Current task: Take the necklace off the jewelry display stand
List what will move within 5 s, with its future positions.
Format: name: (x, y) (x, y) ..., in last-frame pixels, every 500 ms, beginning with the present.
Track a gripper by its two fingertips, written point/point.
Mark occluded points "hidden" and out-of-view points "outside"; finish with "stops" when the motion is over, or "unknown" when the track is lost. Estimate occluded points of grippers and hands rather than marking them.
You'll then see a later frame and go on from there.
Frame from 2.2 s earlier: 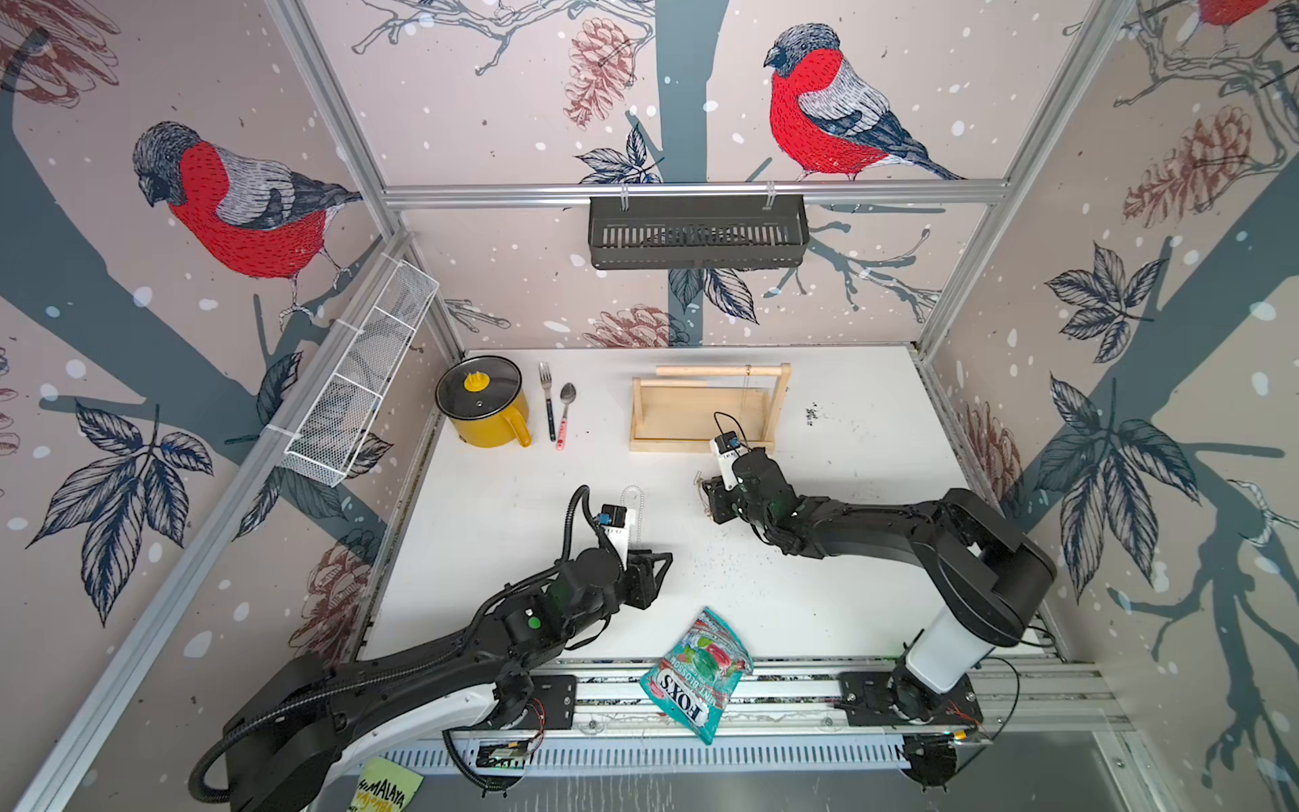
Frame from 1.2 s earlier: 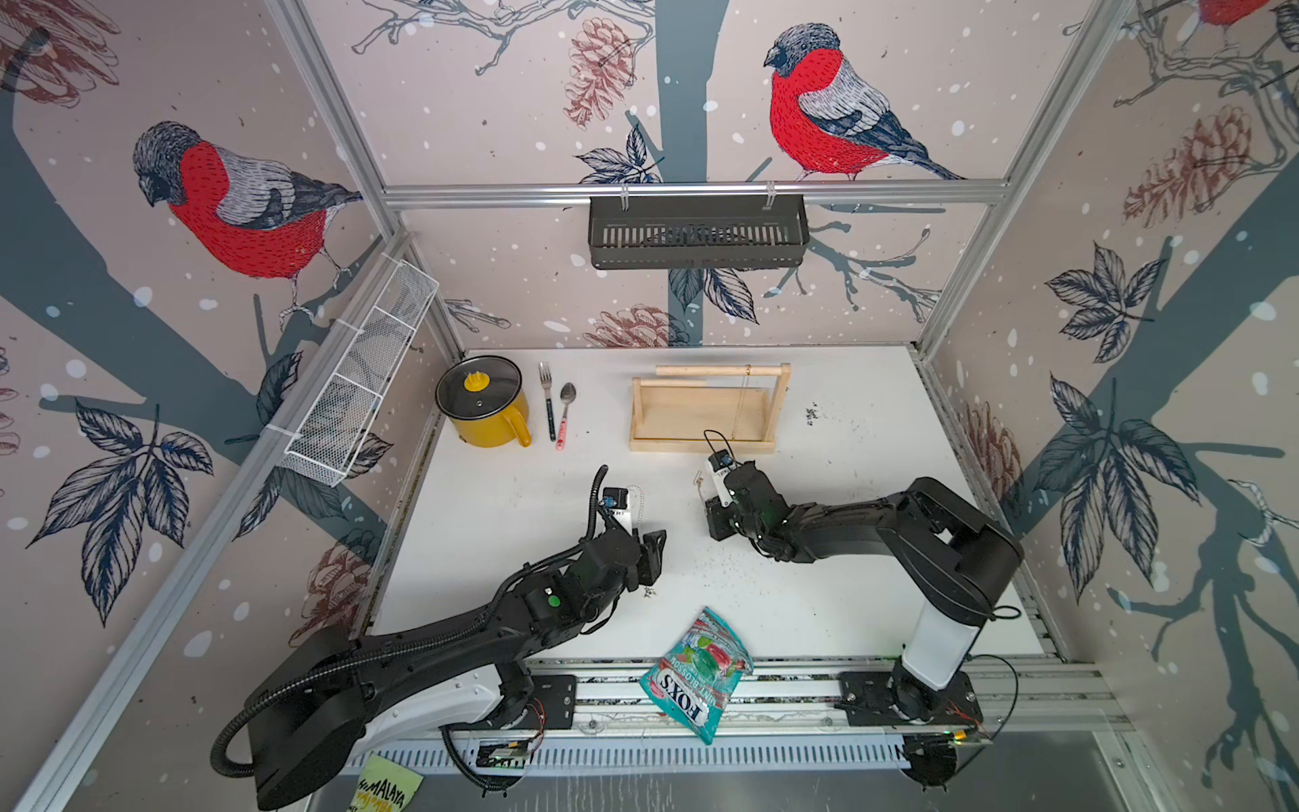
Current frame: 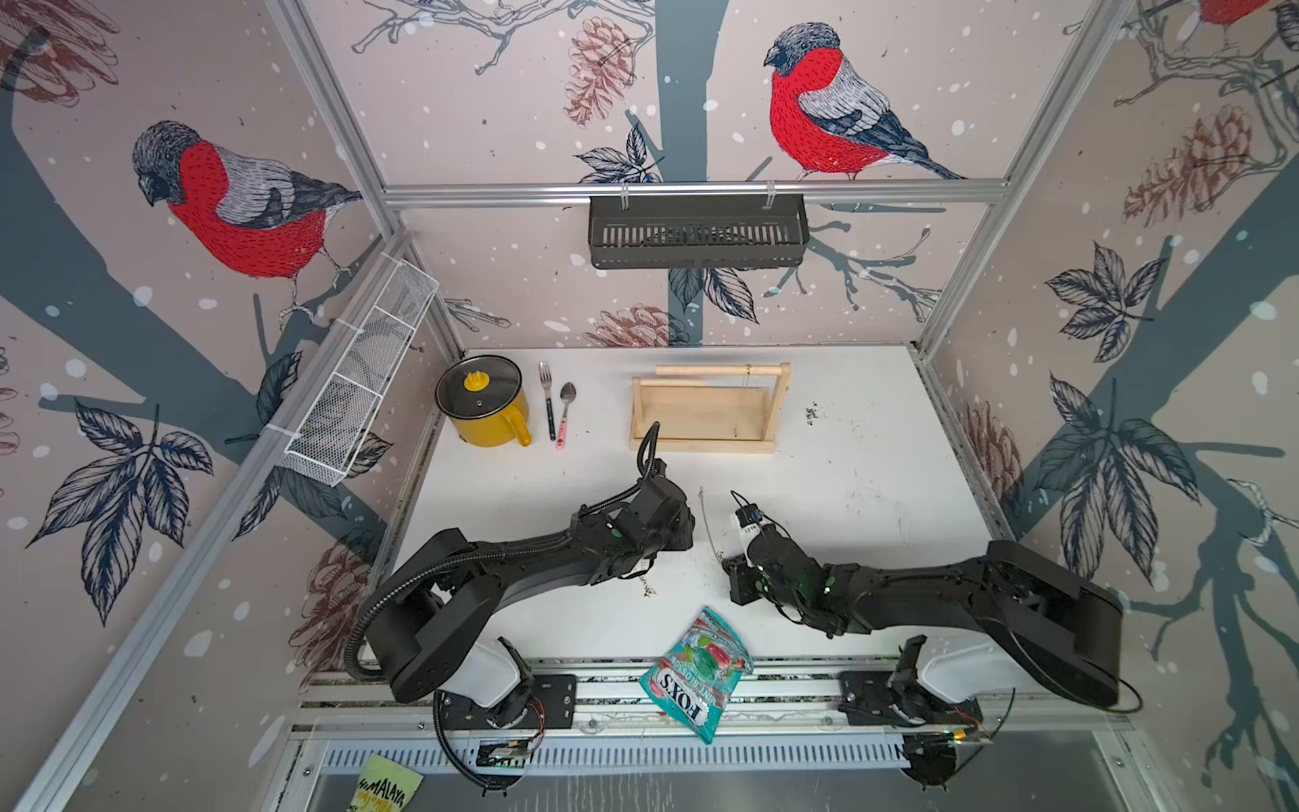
thin chain necklace with small pendant: (710, 534) (713, 550) (708, 562) (708, 562) (708, 562) (708, 562) (708, 562) (709, 559) (710, 552) stops
robot's left gripper: (668, 522)/(693, 521) (676, 517)/(701, 516) (671, 513)/(697, 512) (696, 519)/(703, 519) (720, 532)/(721, 532) (713, 527)/(714, 526) (710, 532)/(711, 532) (713, 520)/(714, 520) (710, 492)/(712, 492) (702, 480)/(703, 480) (709, 489)/(713, 489)
robot's right gripper: (723, 565)/(724, 565) (720, 582)/(724, 581) (721, 562)/(746, 556) (738, 556)/(756, 552) (771, 540)/(786, 539) (779, 541)/(795, 541) stops

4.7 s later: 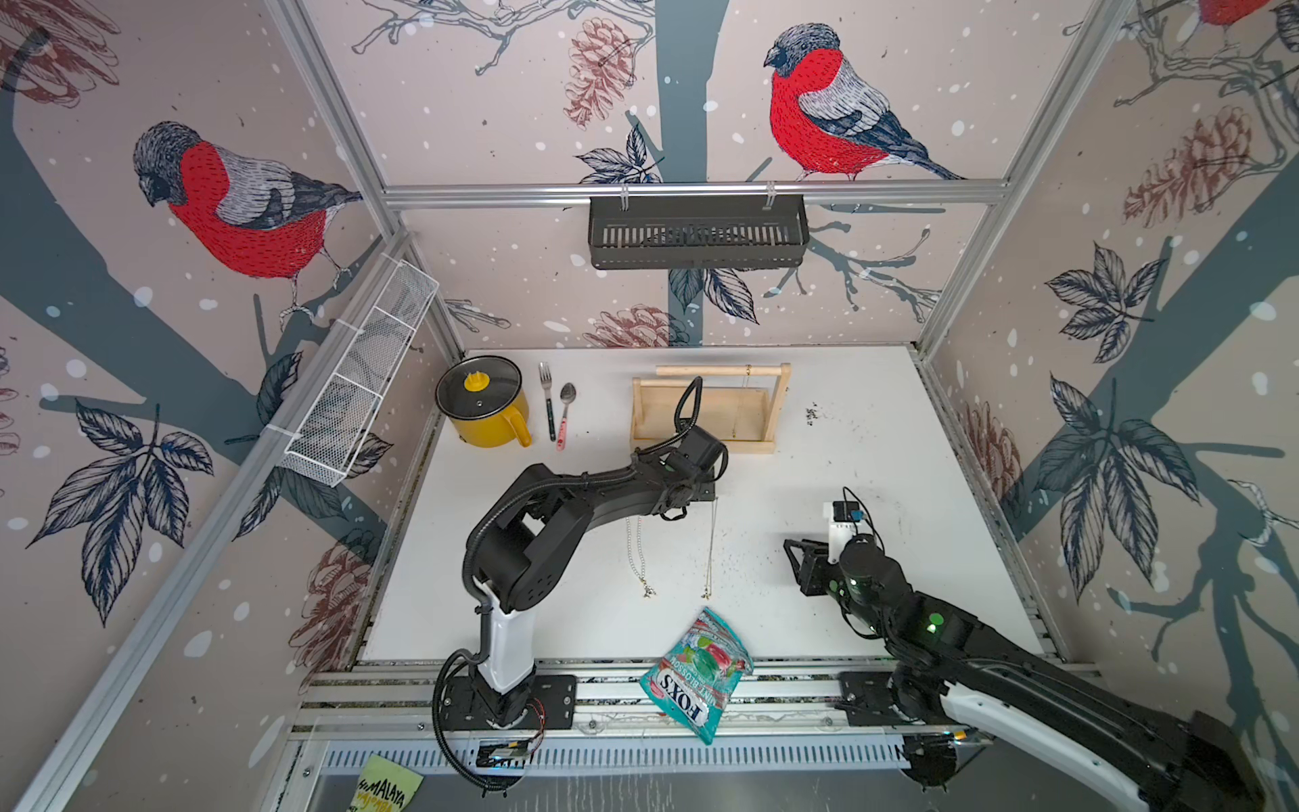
robot's left gripper: (695, 480)/(696, 480) (713, 502)/(717, 502) (719, 506)/(722, 506) (717, 498)/(719, 499) (702, 480)/(704, 480) (696, 481)/(715, 484) (706, 503)/(715, 504) (709, 500)/(711, 500) (711, 484)/(712, 484) (700, 481)/(705, 481) (685, 469)/(709, 470)

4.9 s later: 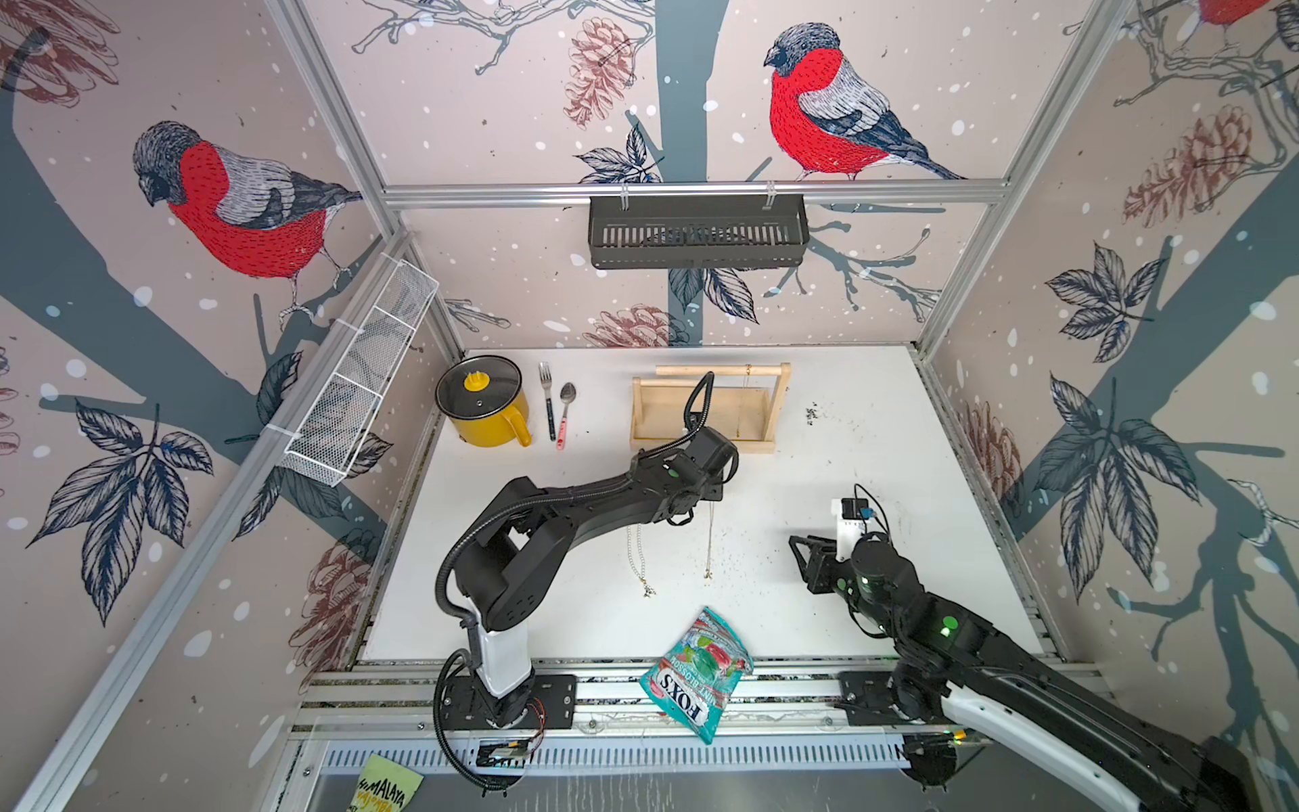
robot's left gripper: (692, 472)/(711, 473) (619, 462)/(670, 462) (601, 472)/(651, 473) (600, 468)/(651, 471) (601, 469)/(652, 472) (602, 468)/(652, 472) (602, 469)/(653, 472) (603, 471)/(654, 475) (602, 473)/(652, 477) (593, 468)/(639, 469) (604, 463)/(647, 471)
robot's right gripper: (791, 540)/(806, 540) (755, 468)/(788, 464) (720, 380)/(742, 378) (723, 383)/(743, 380) (740, 383)/(761, 380) (738, 384)/(753, 381) (740, 377)/(750, 376) (741, 376)/(742, 376) (729, 375)/(730, 375) (703, 374)/(704, 374) (677, 370)/(677, 369)

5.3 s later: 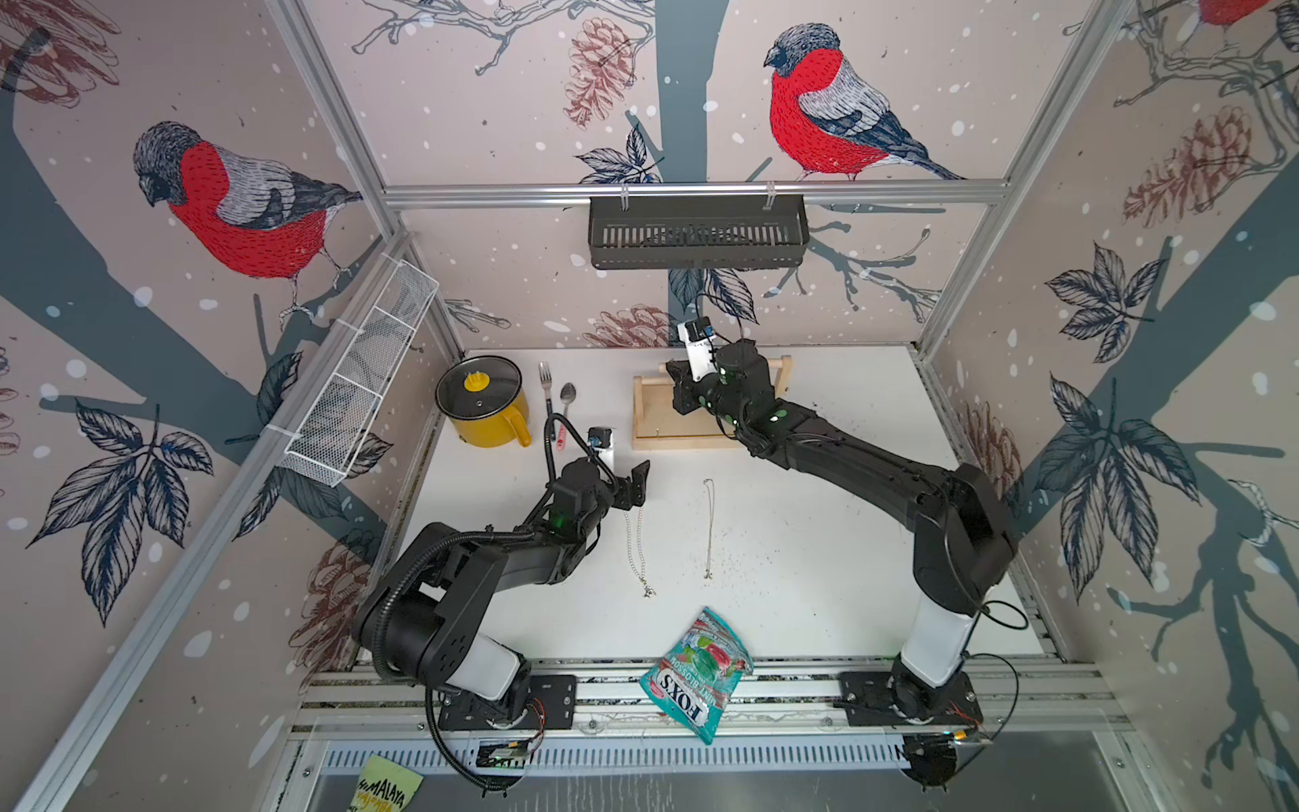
thin gold chain necklace: hidden hidden hidden hidden hidden hidden hidden hidden hidden (735, 459) (780, 525)
robot's left gripper: (609, 455)/(648, 463) (614, 454)/(652, 463) (608, 457)/(646, 465) (625, 455)/(653, 466) (632, 448)/(658, 460) (634, 436)/(658, 445) (641, 440)/(654, 445) (648, 443)/(650, 443) (670, 459)/(671, 460) (736, 522)/(737, 523) (782, 593)/(784, 595)
robot's right gripper: (666, 366)/(667, 366) (656, 362)/(657, 362) (644, 358)/(644, 358) (640, 359)/(641, 359) (641, 374)/(642, 373) (643, 383)/(643, 383) (646, 381)/(647, 380) (650, 381)/(651, 381) (671, 382)/(672, 382) (736, 402)/(737, 402) (781, 462)/(782, 462)

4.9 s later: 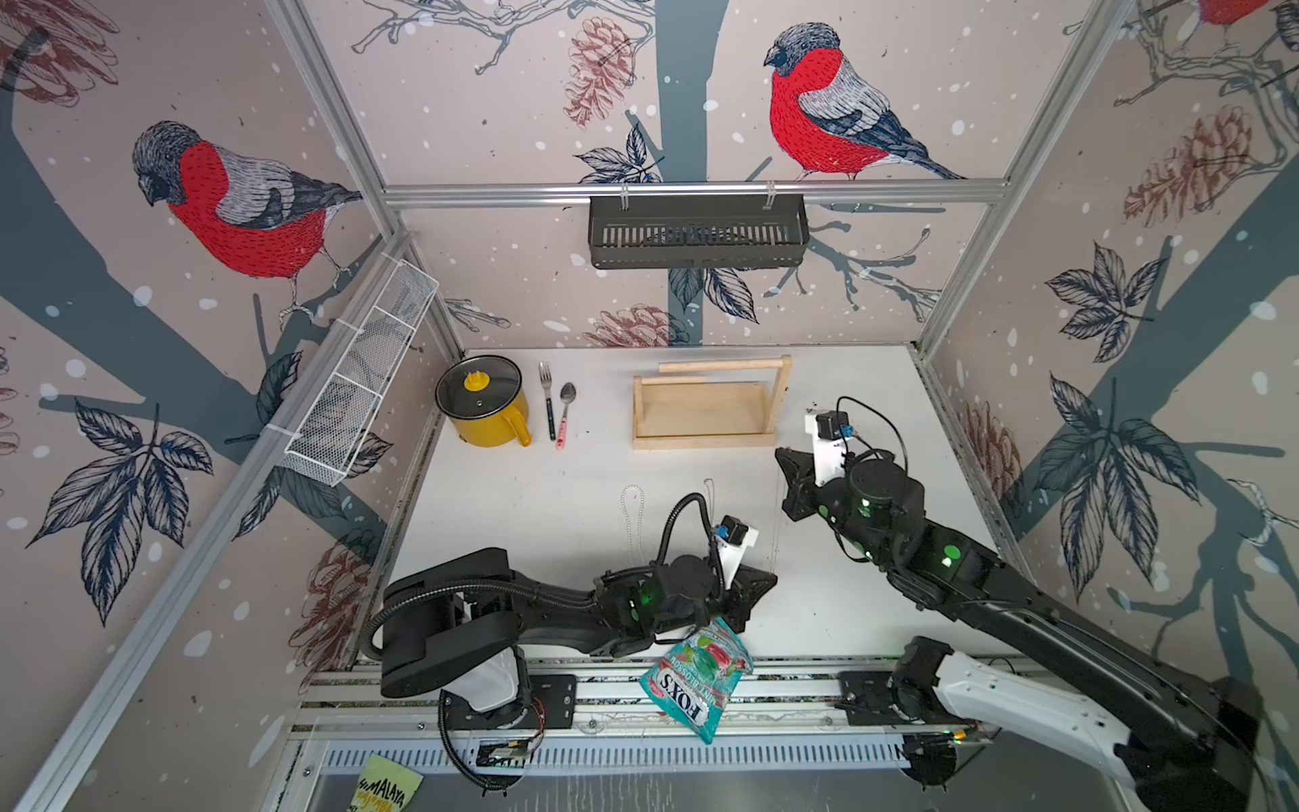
thin gold chain necklace: (777, 518) (790, 554) (793, 553) (784, 539) (781, 529) (782, 523) (783, 518) (783, 512) stops
robot's left gripper: (775, 580)/(776, 581) (794, 615)/(796, 616) (811, 606)/(813, 607) (790, 587)/(791, 587) (794, 577)/(796, 577) (792, 578)/(796, 577) (793, 579)/(807, 576) (782, 580)/(808, 574) (742, 556)/(777, 557) (582, 496)/(639, 490) (481, 511)/(536, 491)
robot's right gripper: (777, 451)/(778, 451) (785, 483)/(786, 483) (781, 485)/(782, 485) (777, 477)/(777, 477) (765, 478)/(766, 478) (764, 472)/(771, 472) (761, 468)/(774, 467) (758, 459)/(776, 458) (762, 425)/(801, 422) (834, 440)/(890, 442) (857, 473)/(913, 482)

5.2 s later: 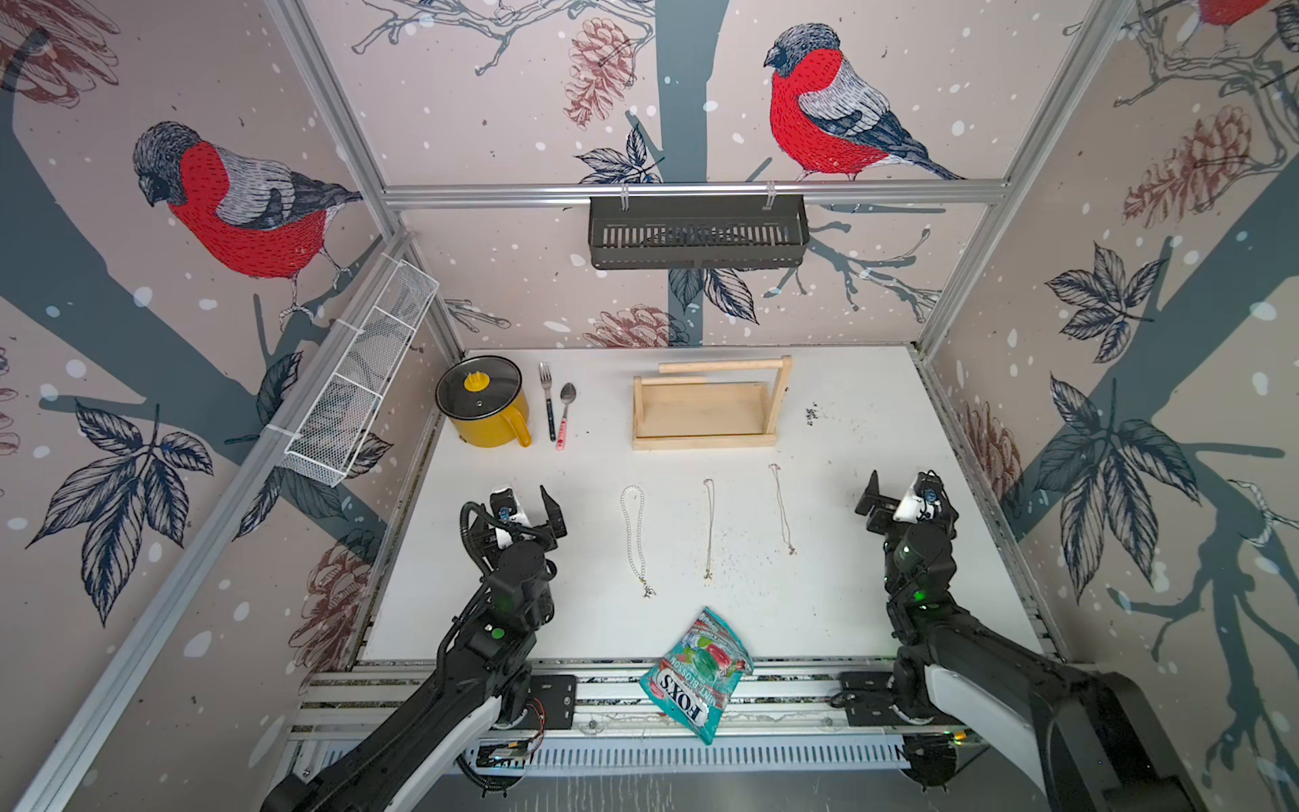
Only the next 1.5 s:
robot's left gripper: (485, 506)/(540, 489) (476, 496)/(530, 481) (491, 480)/(543, 471) (500, 454)/(550, 448)
robot's right gripper: (874, 474)/(930, 488) (871, 457)/(925, 470) (864, 452)/(919, 464) (865, 447)/(918, 458)

